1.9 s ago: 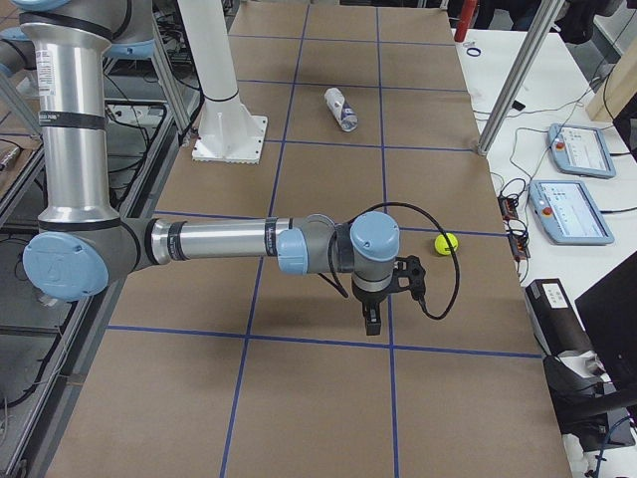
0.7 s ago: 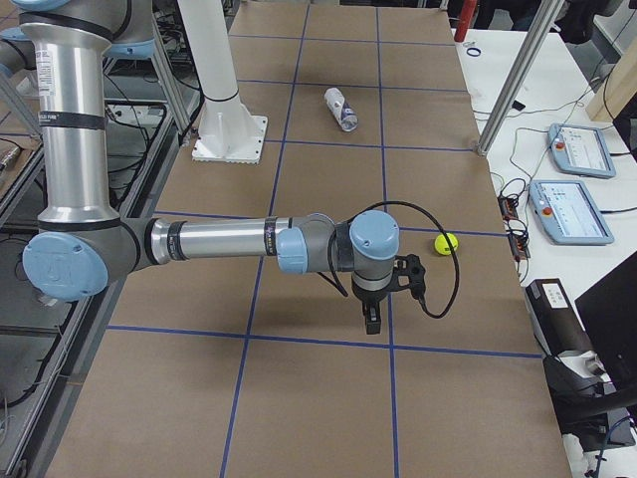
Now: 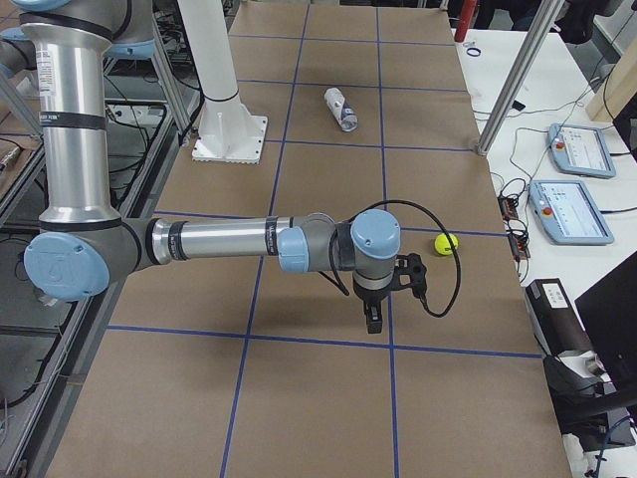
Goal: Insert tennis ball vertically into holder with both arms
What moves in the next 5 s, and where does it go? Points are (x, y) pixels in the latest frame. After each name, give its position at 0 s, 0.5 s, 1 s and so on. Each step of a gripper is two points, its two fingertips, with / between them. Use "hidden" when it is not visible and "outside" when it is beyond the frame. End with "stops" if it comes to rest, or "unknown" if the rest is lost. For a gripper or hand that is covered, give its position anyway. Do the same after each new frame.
robot's left gripper: outside/(374, 6) (384, 26)/(365, 29) (379, 54)/(359, 56) (368, 80)/(347, 84) (363, 100)/(343, 104) (364, 109)/(344, 113) (362, 112)/(343, 116) (362, 116)/(343, 120) (361, 117)/(342, 122) stops

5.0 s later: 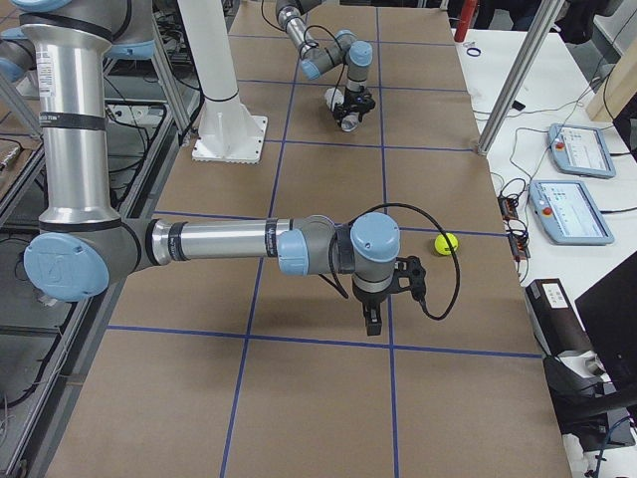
white tennis ball can: (341, 109) (342, 109) (343, 109) (354, 95) (365, 82) (372, 79) (374, 83) (372, 89) (371, 95) (368, 100) (364, 104)
robot's left gripper: (359, 121)/(340, 125) (359, 121)/(340, 125) (358, 121)/(342, 125) (369, 108)/(352, 113) (385, 82)/(367, 88) (391, 73)/(373, 78) (393, 64)/(375, 67) (391, 66)/(373, 69) (387, 70)/(369, 73) (383, 76)/(366, 79) (379, 80)/(362, 83)

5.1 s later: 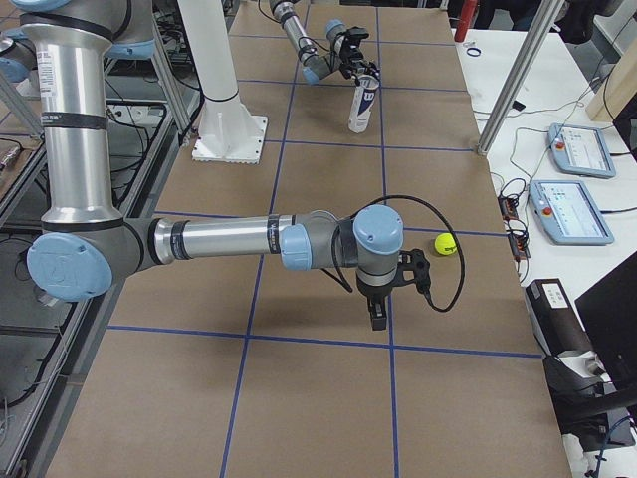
white tennis ball can: (363, 105) (361, 107) (358, 110) (359, 110) (359, 110) (357, 111) (356, 112) stops
robot's left gripper: (378, 81)/(361, 84) (373, 85)/(357, 88) (373, 86)/(357, 88) (373, 86)/(357, 89) (373, 86)/(356, 89) (370, 89)/(353, 91) (370, 89)/(353, 92) (371, 88)/(351, 91) (371, 87)/(350, 91) (371, 77)/(350, 80) (369, 63)/(349, 66)

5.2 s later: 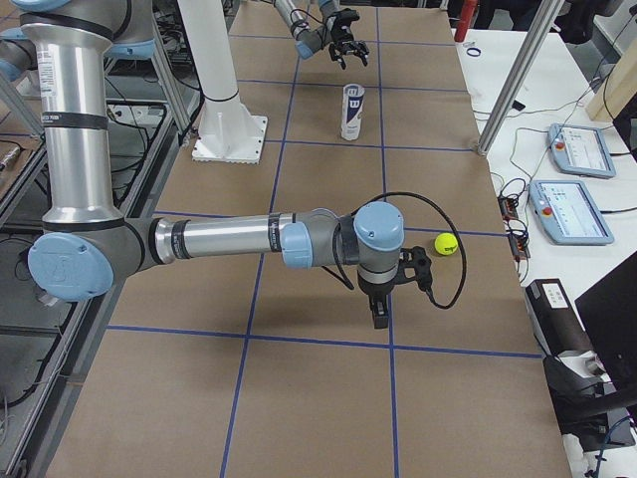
yellow tennis ball: hidden hidden hidden hidden (348, 244) (348, 244) (348, 244) (348, 244) (352, 240) (364, 226) (374, 212)
robot's left gripper: (366, 64)/(346, 68) (362, 77)/(343, 80) (360, 84)/(341, 87) (360, 85)/(341, 88) (360, 86)/(341, 88) (360, 86)/(341, 88) (360, 85)/(341, 88) (359, 85)/(341, 88) (359, 85)/(341, 88) (360, 87)/(342, 90) (357, 98)/(339, 100)
robot's right gripper: (373, 287)/(379, 322) (381, 283)/(388, 317) (374, 272)/(379, 306) (368, 238)/(370, 268) (362, 224)/(365, 250) (355, 223)/(359, 247) (350, 229)/(355, 253) (347, 232)/(351, 255) (349, 234)/(354, 251) (363, 221)/(367, 238) (374, 203)/(379, 220)

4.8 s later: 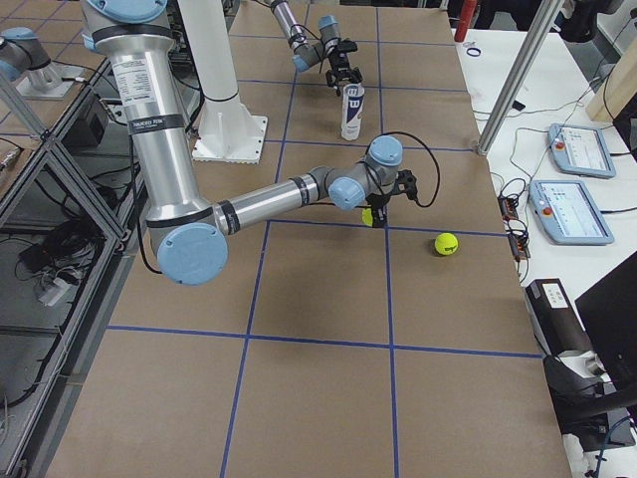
yellow tennis ball: (372, 216) (378, 203) (382, 193) (384, 187) (384, 186) (383, 185) (382, 181) (380, 174) hidden hidden hidden
robot's left gripper: (358, 93)/(340, 96) (355, 104)/(336, 107) (355, 107)/(337, 110) (354, 110)/(335, 112) (356, 112)/(336, 114) (357, 114)/(337, 116) (359, 116)/(339, 119) (360, 118)/(340, 121) stops
robot's right gripper: (371, 208)/(376, 226) (378, 194)/(383, 211) (382, 184)/(387, 202) (383, 180)/(388, 197) (383, 178)/(389, 196) (383, 178)/(389, 195) (382, 174)/(388, 191) (379, 167)/(385, 185) (375, 153)/(381, 171) (371, 126)/(375, 145) (366, 114)/(370, 132)

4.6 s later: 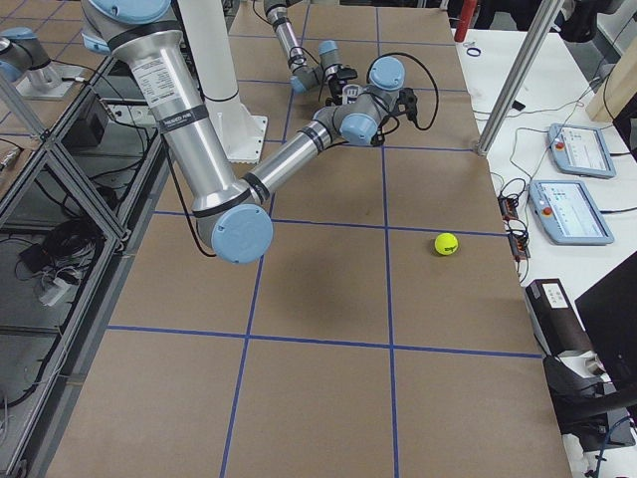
robot's right gripper: (371, 124)/(374, 143) (366, 113)/(369, 132) (365, 110)/(368, 128) (364, 104)/(367, 123) (361, 95)/(364, 113) (358, 80)/(361, 97) (363, 71)/(366, 87) (360, 72)/(363, 88) (358, 72)/(361, 88) (356, 76)/(359, 92) (355, 77)/(358, 94)

